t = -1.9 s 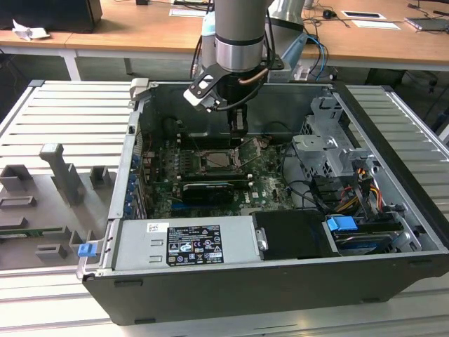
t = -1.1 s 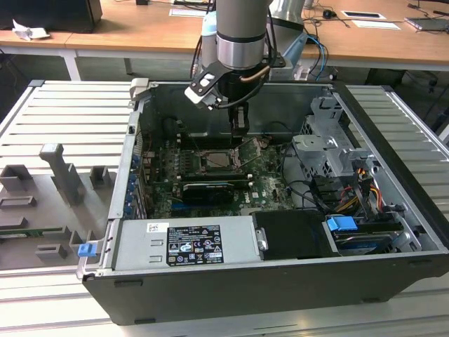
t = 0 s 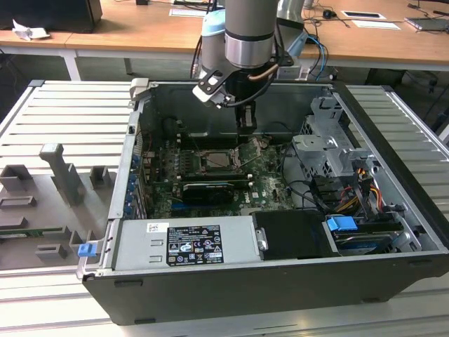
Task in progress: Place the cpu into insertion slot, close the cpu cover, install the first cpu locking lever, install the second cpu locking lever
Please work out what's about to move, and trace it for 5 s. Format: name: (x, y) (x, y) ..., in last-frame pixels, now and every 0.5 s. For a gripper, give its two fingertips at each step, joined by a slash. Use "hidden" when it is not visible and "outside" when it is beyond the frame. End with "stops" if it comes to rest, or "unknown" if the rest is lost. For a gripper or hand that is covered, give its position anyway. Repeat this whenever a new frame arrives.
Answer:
gripper: (242, 145)/(242, 144) (245, 145)/(245, 144) (249, 144)/(249, 144) (251, 144)/(251, 144) (254, 144)/(254, 144) (261, 144)/(261, 144) (265, 144)/(265, 144) (268, 146)/(268, 146) (268, 148)/(268, 148) (266, 149)/(266, 149) (262, 149)/(262, 149)

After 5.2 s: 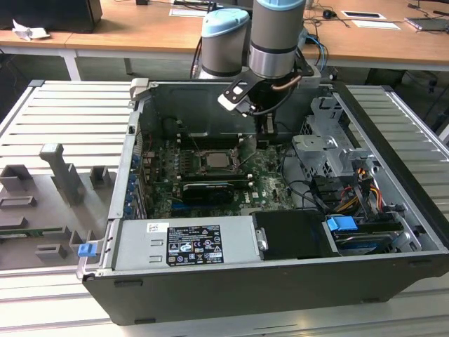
metal CPU socket cover: (245, 151) (244, 151) (242, 150) (242, 150) (241, 150) (240, 150) (239, 150) (237, 150) stops
gripper: (260, 149)/(260, 149) (257, 149)/(257, 149) (255, 149)/(255, 149) (255, 149)/(255, 149) (253, 149)/(253, 149) (252, 149)/(252, 149) (250, 149)/(250, 149) (248, 149)/(248, 149) (246, 150)/(246, 149) stops

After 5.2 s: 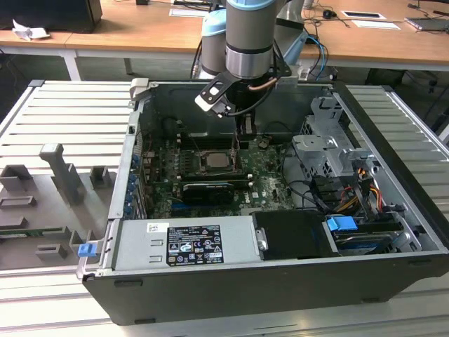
metal CPU socket cover: (234, 149) (231, 152) (227, 155) (223, 157) (220, 160) stops
gripper: (243, 150)/(243, 150) (241, 150)/(241, 150) (240, 150)/(240, 150) (236, 151)/(236, 151) (233, 153)/(233, 153) (226, 154)/(226, 154) (222, 155)/(222, 155) (221, 155)/(221, 155) (220, 156)/(220, 155) (220, 153)/(220, 153) (220, 146)/(220, 145)

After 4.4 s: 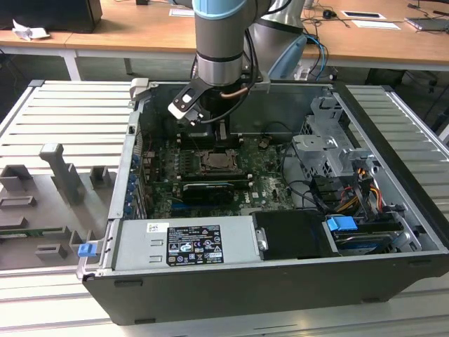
gripper: (220, 154)/(220, 154) (220, 147)/(220, 147) (221, 140)/(221, 140) stops

